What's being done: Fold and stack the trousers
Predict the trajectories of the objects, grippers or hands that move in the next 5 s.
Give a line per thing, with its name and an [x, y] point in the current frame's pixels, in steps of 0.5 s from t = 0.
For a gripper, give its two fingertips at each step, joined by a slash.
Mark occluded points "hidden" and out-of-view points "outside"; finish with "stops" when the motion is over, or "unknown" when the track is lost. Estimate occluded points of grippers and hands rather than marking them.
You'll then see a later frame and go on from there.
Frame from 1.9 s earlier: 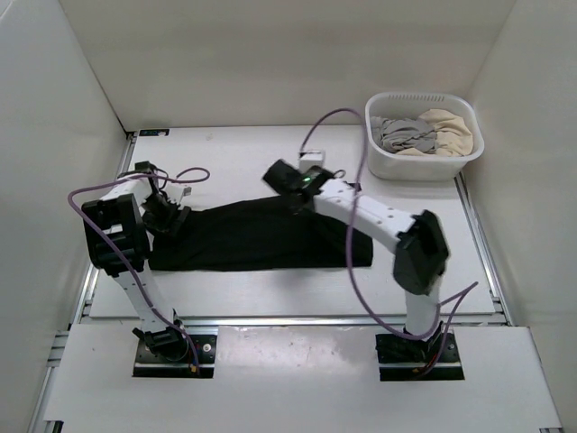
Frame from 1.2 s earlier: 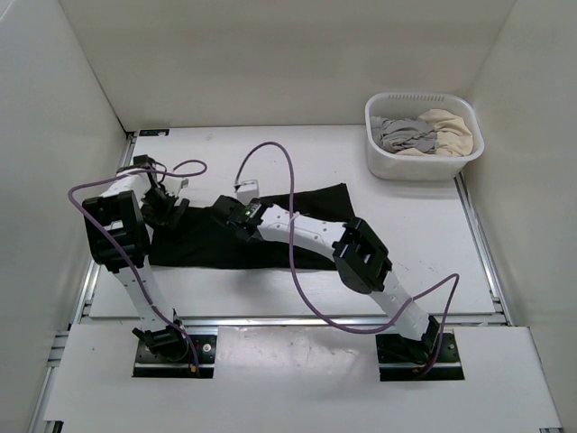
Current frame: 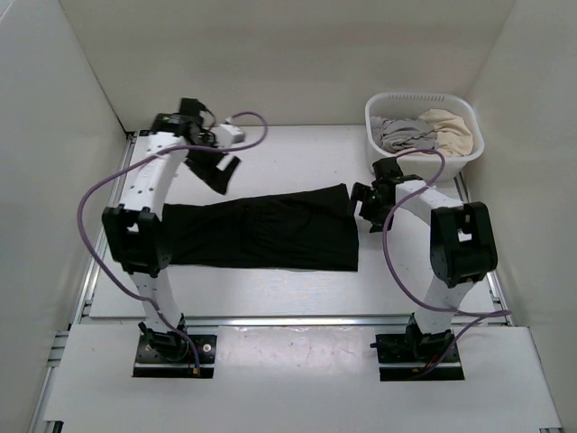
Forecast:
black trousers: [268, 233] [266, 234] [264, 235] [265, 236] [296, 236] [350, 235] [335, 226] [290, 239] [297, 235] [304, 229] [344, 216]
robot's left gripper: [208, 177]/[226, 192] [252, 214]/[268, 226] [238, 227]/[255, 241] [238, 226]/[256, 239] [247, 207]/[263, 222] [222, 209]/[241, 221] [252, 216]/[268, 226] [256, 218]/[256, 218] [226, 213]/[235, 218] [230, 249]/[239, 256] [263, 204]/[270, 213]
robot's right gripper: [346, 221]/[370, 230] [343, 221]/[363, 230] [342, 224]/[355, 230] [340, 228]/[340, 228] [371, 235]/[371, 235] [430, 221]/[430, 221] [326, 190]/[326, 190] [291, 209]/[291, 209] [336, 200]/[336, 200] [364, 203]/[364, 203] [389, 174]/[389, 174]

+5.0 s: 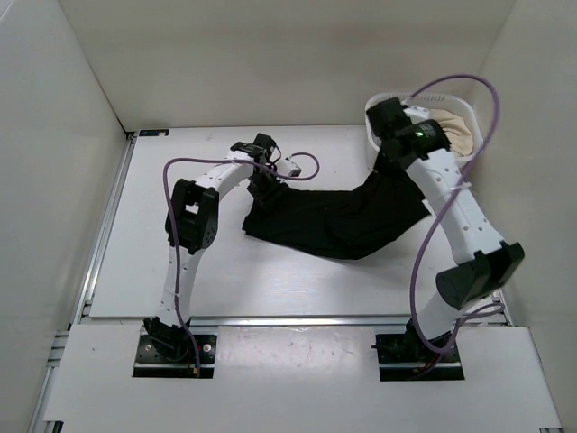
black trousers: [345, 216] [305, 215] [298, 212] [295, 212] [292, 211] [292, 210] [293, 210] [293, 210] [293, 212] [292, 216] [291, 218]
robot's left gripper: [263, 204]/[270, 213] [264, 196]/[273, 204] [233, 185]/[248, 190] [241, 212]/[244, 213] [240, 212]/[242, 212] [215, 196]/[230, 199] [287, 162]/[297, 183] [278, 191]/[288, 208] [277, 201]/[279, 206] [251, 240]/[252, 240] [270, 199]/[276, 221]
robot's right gripper: [389, 174]/[389, 174] [300, 194]/[300, 194] [300, 192]/[300, 192] [290, 184]/[290, 184] [246, 210]/[264, 210] [234, 189]/[260, 178] [332, 197]/[356, 205] [326, 202]/[347, 212] [326, 206]/[330, 209] stops

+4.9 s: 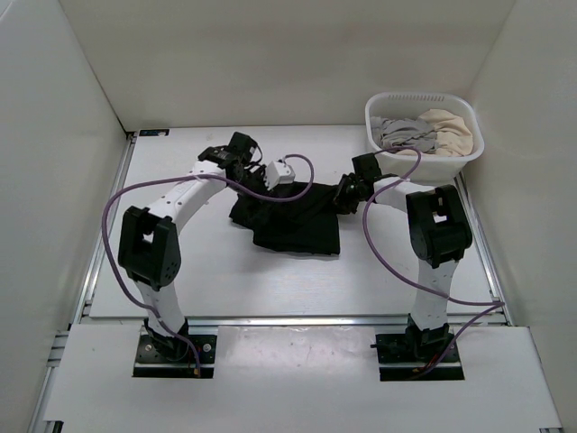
black trousers: [292, 218] [289, 218] [282, 205] [274, 189] [274, 189] [277, 206] [279, 221] [278, 218] [280, 216] stops
robot's left gripper: [261, 205]/[268, 222] [274, 202]/[279, 221] [269, 154]/[269, 154] [243, 160]/[261, 173] [223, 168]/[241, 177] [238, 222]/[242, 224] [226, 200]/[243, 208] [241, 192]/[256, 199] [246, 180]/[251, 182] [220, 187]/[238, 196] [235, 238]/[250, 246]
robot's right gripper: [325, 209]/[328, 211] [321, 206]/[331, 213] [325, 218]/[342, 227] [319, 224]/[337, 232] [291, 209]/[309, 221] [312, 224]/[312, 224] [323, 233]/[339, 239] [324, 245]/[337, 250] [328, 254]/[328, 254] [328, 214]/[345, 219] [324, 199]/[340, 203]

